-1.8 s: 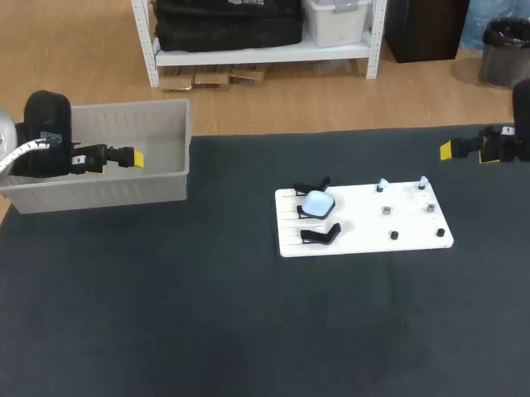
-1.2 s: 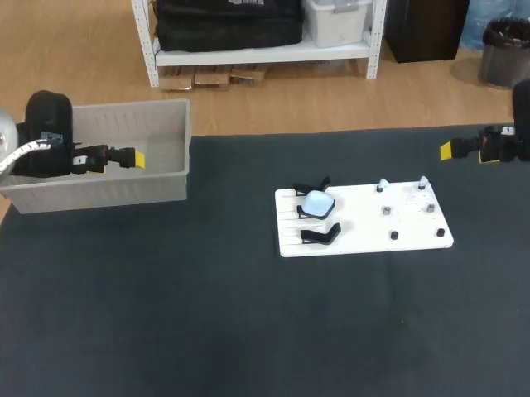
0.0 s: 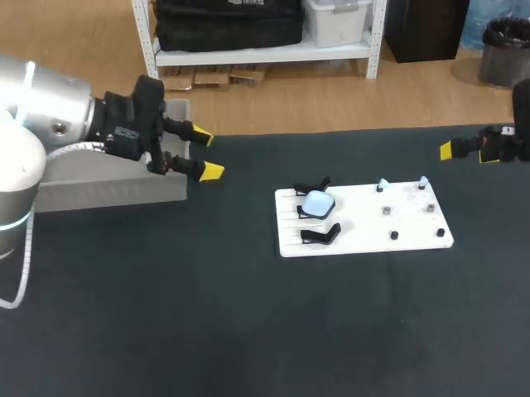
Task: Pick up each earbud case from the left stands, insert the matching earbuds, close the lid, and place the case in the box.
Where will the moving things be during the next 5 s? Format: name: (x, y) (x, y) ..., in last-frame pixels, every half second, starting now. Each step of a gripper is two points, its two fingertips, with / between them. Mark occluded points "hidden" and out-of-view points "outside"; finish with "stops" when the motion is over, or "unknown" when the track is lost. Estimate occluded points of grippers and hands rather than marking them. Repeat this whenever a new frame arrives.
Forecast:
light blue earbud case: (318, 203) (318, 203) (318, 203) (318, 203) (318, 203) (318, 203) (318, 203) (318, 203) (318, 203) (318, 200) (317, 191)
robot's left gripper: (210, 140)/(219, 170) (245, 158)/(248, 192) (265, 174)/(266, 206) (277, 191)/(277, 212) (290, 192)/(291, 210) (301, 196)/(301, 211) (306, 198)/(305, 211) (308, 200)/(307, 210) (311, 202)/(310, 212) (315, 204)/(315, 212) (314, 185)/(314, 193)

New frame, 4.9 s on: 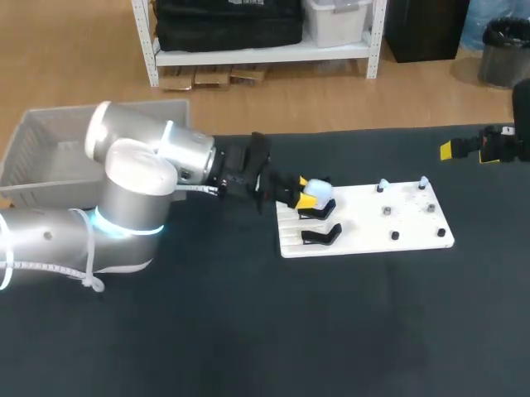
light blue earbud case: (317, 194) (315, 179) (313, 165) (320, 168) (327, 171) stops
robot's left gripper: (315, 193)/(315, 201) (311, 164)/(312, 173) (310, 165)/(311, 174) (313, 163)/(315, 172) (326, 171)/(327, 180) (327, 174)/(328, 183) stops
robot's right gripper: (444, 157)/(480, 160) (444, 157)/(480, 160) (444, 157)/(480, 160) (444, 157)/(480, 160) (421, 174)/(456, 173) (391, 188)/(425, 182) (365, 196)/(400, 191) (344, 192)/(380, 188) (331, 189)/(368, 184) (329, 188)/(367, 184) (330, 184)/(368, 182)

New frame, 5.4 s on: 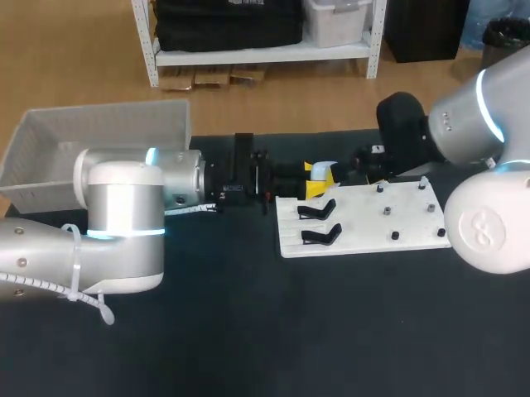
light blue earbud: (424, 181) (424, 181) (424, 181) (424, 181) (424, 181) (424, 181) (424, 181) (424, 181) (424, 181) (424, 181) (417, 173)
robot's right gripper: (331, 183)/(369, 181) (330, 176)/(369, 175) (347, 156)/(386, 149) (405, 176)/(447, 159) (414, 181)/(445, 164) (417, 185)/(436, 176) (417, 187)/(435, 179) (419, 188)/(433, 182) (422, 189)/(432, 185) (423, 189)/(430, 185) (426, 179)/(433, 176)

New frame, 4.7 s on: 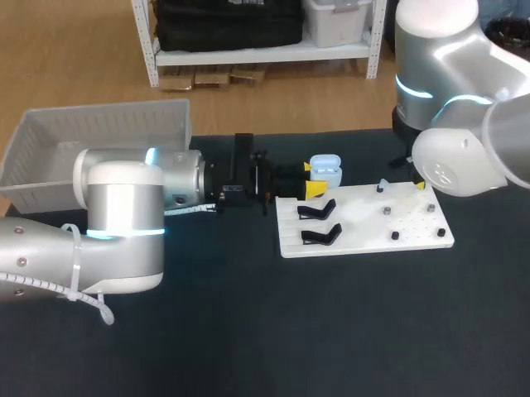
light blue earbud: (424, 181) (413, 167) (402, 156) (393, 156) (379, 157) (369, 160) (363, 155) (349, 151) (347, 156) (345, 158) (343, 161)
robot's right gripper: (423, 187)/(430, 184) (424, 169)/(433, 166) (393, 165)/(403, 162) (393, 168)/(403, 166) (370, 159)/(380, 159) (368, 165)/(378, 168) (359, 159)/(369, 163) (345, 156)/(354, 160) (344, 159)/(353, 163) (345, 164)/(354, 168) (340, 164)/(349, 168)

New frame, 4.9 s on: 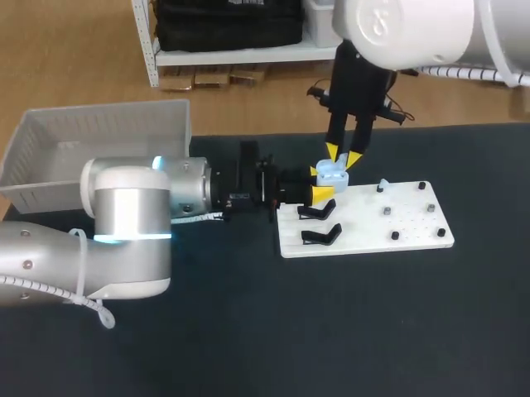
light blue earbud: (343, 160) (342, 163) (342, 165) (341, 167) (341, 169) (339, 174) stops
robot's right gripper: (341, 164)/(350, 167) (340, 167)/(349, 170) (339, 169)/(348, 172) (339, 170)/(348, 173) (339, 175)/(348, 177) (329, 167)/(352, 175) (360, 133)/(393, 145) (390, 149)/(421, 161) (383, 169)/(409, 175) (380, 180)/(400, 184) (377, 188)/(395, 191)

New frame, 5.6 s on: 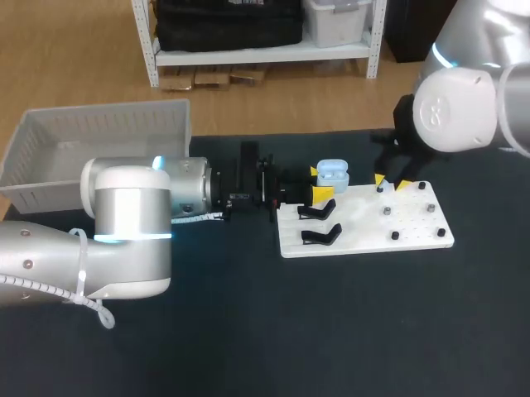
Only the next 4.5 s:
light blue earbud: (383, 184) (383, 184) (383, 184) (383, 184) (385, 184) (384, 176) (385, 144) (364, 140) (350, 146) (341, 153)
robot's right gripper: (380, 186)/(395, 190) (379, 187)/(392, 190) (379, 187)/(391, 190) (380, 187)/(390, 189) (383, 187)/(390, 188) (382, 177)/(390, 179) (389, 142)/(397, 144) (361, 145)/(371, 146) (348, 148)/(357, 149) (336, 157)/(345, 156)

